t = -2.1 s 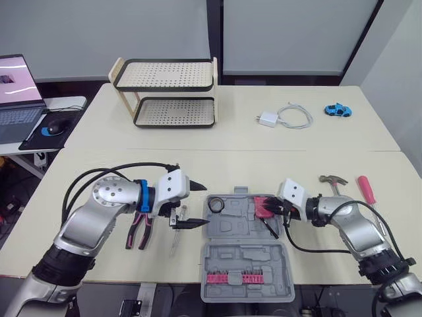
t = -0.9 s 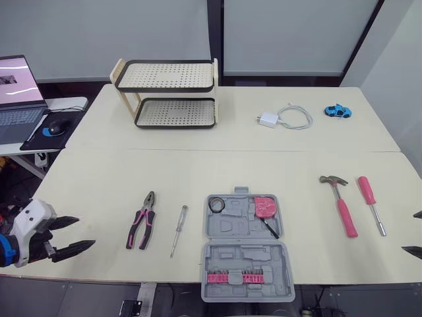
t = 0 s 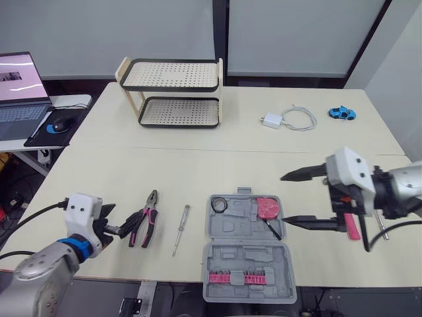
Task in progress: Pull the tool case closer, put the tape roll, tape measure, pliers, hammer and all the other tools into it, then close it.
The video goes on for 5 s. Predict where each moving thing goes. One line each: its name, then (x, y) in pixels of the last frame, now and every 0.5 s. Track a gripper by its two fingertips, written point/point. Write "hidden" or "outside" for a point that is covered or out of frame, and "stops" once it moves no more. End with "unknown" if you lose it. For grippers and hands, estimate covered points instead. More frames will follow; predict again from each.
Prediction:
pink and black pliers: (145, 220) (145, 220) (146, 220) (140, 222) (183, 206) (226, 208) (225, 209) (224, 209) (223, 210) (232, 209) (238, 212)
left gripper: (116, 205)/(144, 210) (131, 213)/(158, 209) (138, 214)/(157, 211) (135, 216)/(152, 215) (190, 196)/(191, 212) (231, 197)/(229, 213) (230, 199)/(228, 214) (229, 200)/(227, 216) (228, 201)/(226, 217) (205, 201)/(199, 227) (189, 204)/(180, 238)
right gripper: (280, 179)/(282, 219) (261, 182)/(262, 221) (260, 182)/(262, 222) (262, 185)/(263, 225) (282, 192)/(278, 230) (259, 191)/(250, 228) (251, 196)/(244, 224) (242, 201)/(238, 220) (234, 206)/(233, 217) (248, 202)/(247, 215) (257, 205)/(256, 216)

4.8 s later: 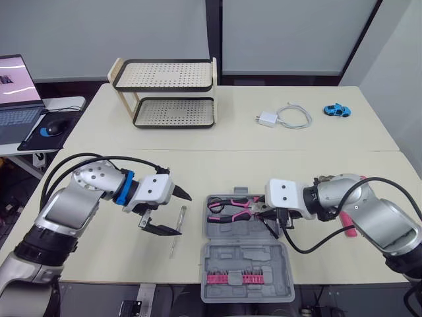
pink and black pliers: (237, 209) (240, 218) (237, 220) (234, 223) stops
left gripper: (192, 200)/(182, 234) (185, 209)/(177, 245) (187, 209)/(178, 245) (189, 209)/(180, 244) (190, 208)/(183, 244) (191, 207)/(183, 243) (190, 208)/(183, 244) (184, 205)/(180, 240) (157, 213)/(159, 245) (175, 233)/(176, 248) (196, 245)/(196, 247)
right gripper: (256, 200)/(256, 213) (258, 213)/(256, 220) (254, 216)/(251, 222) (250, 220)/(247, 226) (243, 213)/(241, 225) (233, 205)/(231, 219) (231, 217)/(231, 221) (230, 208)/(230, 211) (285, 222)/(285, 225) (294, 233)/(294, 236) (289, 239)/(289, 241)

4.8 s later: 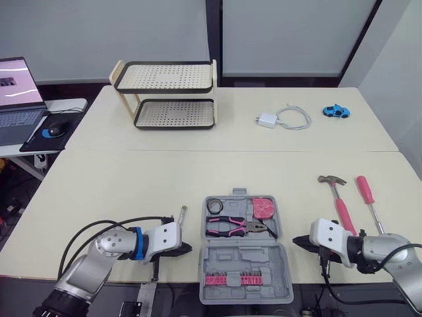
pink and black pliers: (235, 227) (237, 225) (238, 223) (239, 217) (240, 210) (240, 206) stops
grey tool case: (245, 247) (245, 245) (245, 243) (245, 236) (245, 229) (245, 224) stops
pink tape measure: (264, 209) (265, 208) (266, 207) (267, 201) (267, 196) (267, 192) stops
black tape roll: (215, 206) (217, 204) (218, 203) (220, 196) (222, 190) (222, 186) stops
left gripper: (192, 247)/(193, 250) (202, 241)/(202, 243) (212, 235)/(212, 237) (213, 227)/(213, 229) (214, 220)/(214, 222) (214, 216)/(214, 218) (213, 214)/(213, 216) (210, 213)/(210, 216) (204, 212)/(205, 215) (199, 211)/(200, 214) (144, 206)/(149, 217)
right gripper: (292, 239)/(292, 242) (285, 238)/(285, 241) (278, 238)/(278, 240) (277, 231)/(277, 233) (277, 225)/(277, 227) (276, 220)/(276, 222) (275, 218)/(275, 220) (280, 217)/(280, 219) (289, 216)/(289, 218) (298, 215)/(298, 217) (373, 211)/(366, 226)

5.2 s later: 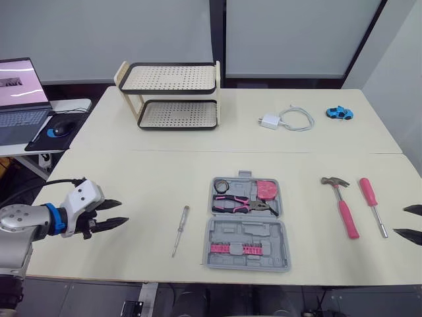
left gripper: (122, 203)/(129, 219) (116, 205)/(126, 225) (110, 207)/(123, 230) (112, 203)/(123, 230) (125, 197)/(133, 228) (143, 199)/(137, 228) (161, 201)/(142, 229) (163, 208)/(161, 228) (161, 216)/(183, 227) (163, 222)/(195, 228) (171, 225)/(190, 228)
right gripper: (403, 209)/(393, 229) (411, 213)/(400, 239) (420, 217)/(407, 250) (416, 210)/(400, 240) (378, 208)/(371, 244) (328, 209)/(325, 247) (278, 209)/(279, 251) (267, 212)/(269, 254) (265, 214)/(267, 256) stops

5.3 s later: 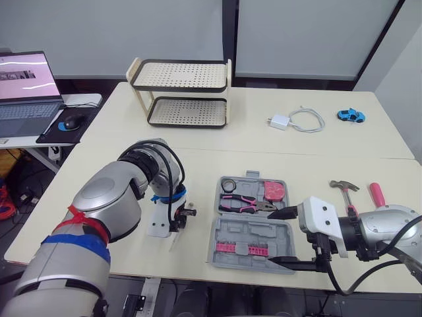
pink and black pliers: (247, 205) (245, 203) (242, 203) stops
grey tool case: (253, 223) (251, 222) (248, 221) stops
small clear screwdriver: (180, 227) (176, 215) (173, 214) (169, 212) (166, 212) (162, 216) (158, 220) (156, 223) (155, 225) stops
pink tape measure: (274, 192) (272, 190) (269, 189) stops
black tape roll: (228, 185) (226, 184) (223, 184) stops
left gripper: (179, 227)/(183, 227) (174, 215)/(179, 216) (171, 213)/(175, 213) (167, 212)/(172, 210) (165, 211)/(169, 210) (163, 213)/(166, 215) (162, 215)/(163, 218) (161, 217)/(163, 220) (161, 219)/(163, 222) (144, 220)/(154, 227) (129, 219)/(149, 232)
right gripper: (267, 217)/(268, 259) (263, 219)/(265, 261) (259, 212)/(260, 253) (255, 205)/(254, 246) (252, 202)/(251, 242) (251, 204)/(252, 244) (249, 206)/(252, 246) (247, 207)/(250, 247) (246, 207)/(248, 248) (245, 207)/(248, 247) (245, 203)/(246, 244)

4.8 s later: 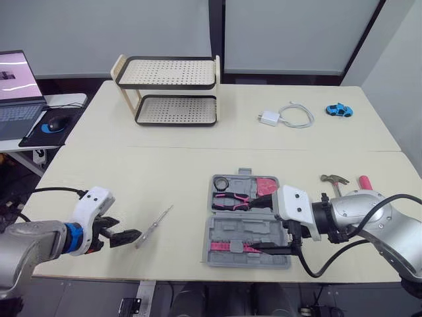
small clear screwdriver: (154, 227) (154, 227) (153, 227) (153, 224) (169, 202) (217, 217) (238, 218) (240, 219) (239, 222) stops
left gripper: (120, 221)/(142, 233) (142, 215)/(160, 231) (148, 221)/(160, 232) (154, 223)/(159, 228) (167, 201)/(169, 206) (214, 215)/(214, 222) (235, 216)/(235, 221) (237, 217)/(238, 222) (237, 220)/(237, 225) (237, 219)/(237, 229) (240, 213)/(237, 234)
right gripper: (246, 205)/(248, 246) (243, 199)/(242, 241) (243, 200)/(242, 241) (245, 200)/(243, 240) (259, 199)/(257, 238) (281, 209)/(277, 247) stops

